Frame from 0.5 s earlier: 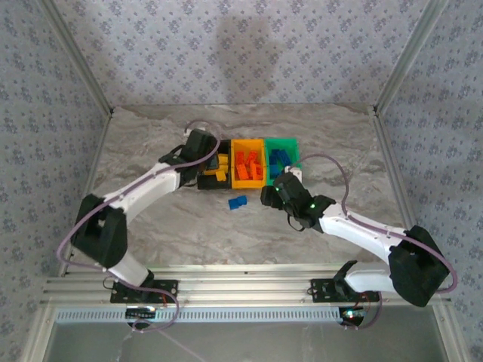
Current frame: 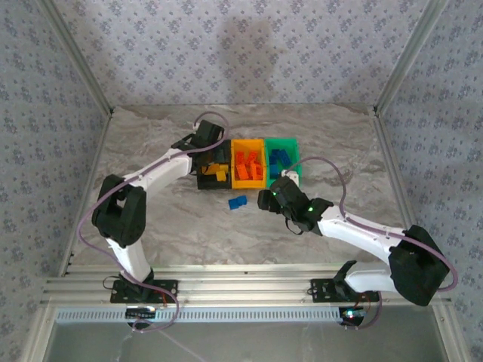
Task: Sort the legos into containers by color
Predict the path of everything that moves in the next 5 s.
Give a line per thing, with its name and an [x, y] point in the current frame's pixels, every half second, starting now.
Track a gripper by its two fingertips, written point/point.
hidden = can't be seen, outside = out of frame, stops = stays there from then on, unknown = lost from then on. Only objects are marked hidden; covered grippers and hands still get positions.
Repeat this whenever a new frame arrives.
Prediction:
small blue lego brick: [241, 200] hidden hidden hidden hidden hidden [289, 173] [289, 173] [289, 173] hidden [289, 173]
small blue lego brick: [234, 204] [234, 204] [234, 204] [234, 204] [234, 204] [234, 204] hidden hidden hidden hidden [281, 167]
robot's left gripper: [204, 155]/[224, 152] [197, 177]/[224, 175] [179, 210]/[204, 204] [178, 214]/[202, 208] [177, 216]/[202, 210] [176, 217]/[201, 210] [175, 218]/[200, 211] stops
robot's right gripper: [263, 196]/[284, 198] [246, 199]/[267, 199] [237, 197]/[253, 197] [249, 202]/[258, 202] [277, 171]/[287, 173] [276, 152]/[295, 157] [234, 197]/[256, 192] [228, 201]/[242, 198] [240, 203]/[248, 202] [276, 162]/[284, 163] [273, 148]/[293, 152]

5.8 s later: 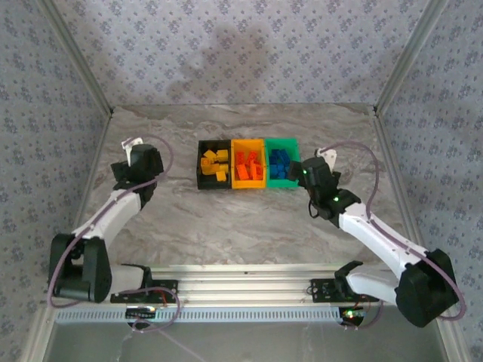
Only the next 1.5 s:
robot's left gripper: [122, 164]/[150, 157] [137, 175]/[163, 173] [138, 178]/[164, 176] [134, 178]/[160, 174]
robot's right gripper: [298, 164]/[325, 172] [318, 165]/[345, 174] [333, 167]/[361, 173] [324, 175]/[350, 178]

